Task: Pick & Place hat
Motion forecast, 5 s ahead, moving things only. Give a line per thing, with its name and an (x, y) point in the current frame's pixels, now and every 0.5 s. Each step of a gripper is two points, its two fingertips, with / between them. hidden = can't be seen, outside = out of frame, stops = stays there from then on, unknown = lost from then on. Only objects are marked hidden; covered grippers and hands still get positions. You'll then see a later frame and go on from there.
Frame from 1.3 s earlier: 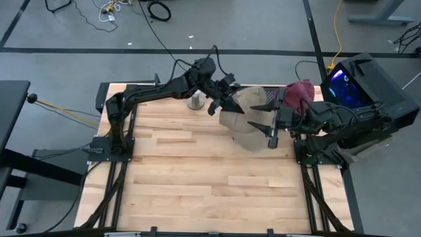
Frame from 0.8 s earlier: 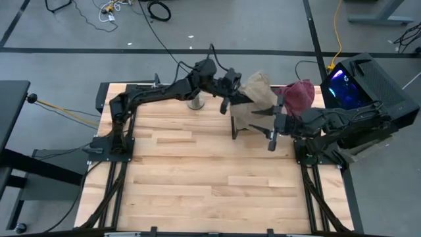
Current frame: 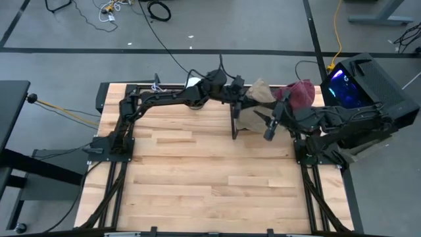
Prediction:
left gripper: (260, 103)/(259, 105) (255, 104)/(254, 108) (250, 101)/(248, 107) (243, 91)/(240, 101) (233, 108)/(230, 117) (225, 124)/(223, 133) (224, 127)/(222, 135) (225, 127)/(224, 135) (219, 127)/(217, 135) (204, 127)/(202, 136) (184, 126)/(183, 135)
right gripper: (258, 103)/(252, 111) (260, 105)/(254, 112) (261, 107)/(255, 112) (260, 107)/(254, 113) (261, 107)/(255, 113) (261, 105)/(256, 111) (259, 104)/(254, 110) (253, 108)/(251, 116) (253, 118)/(254, 129) (258, 132)/(260, 143) (262, 147)/(266, 157)

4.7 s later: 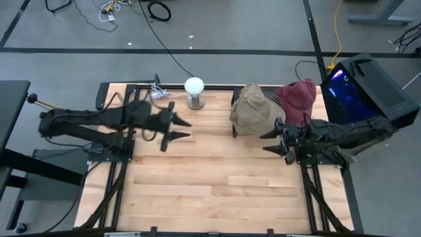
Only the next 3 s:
left gripper: (191, 126)/(191, 134) (178, 126)/(178, 135) (170, 128)/(170, 136) (169, 130)/(169, 138) (168, 132)/(169, 140) (169, 134)/(169, 142) (169, 136)/(169, 144)
right gripper: (260, 137)/(262, 148) (263, 153)/(268, 163) (264, 156)/(269, 166) (264, 159)/(269, 169) stops

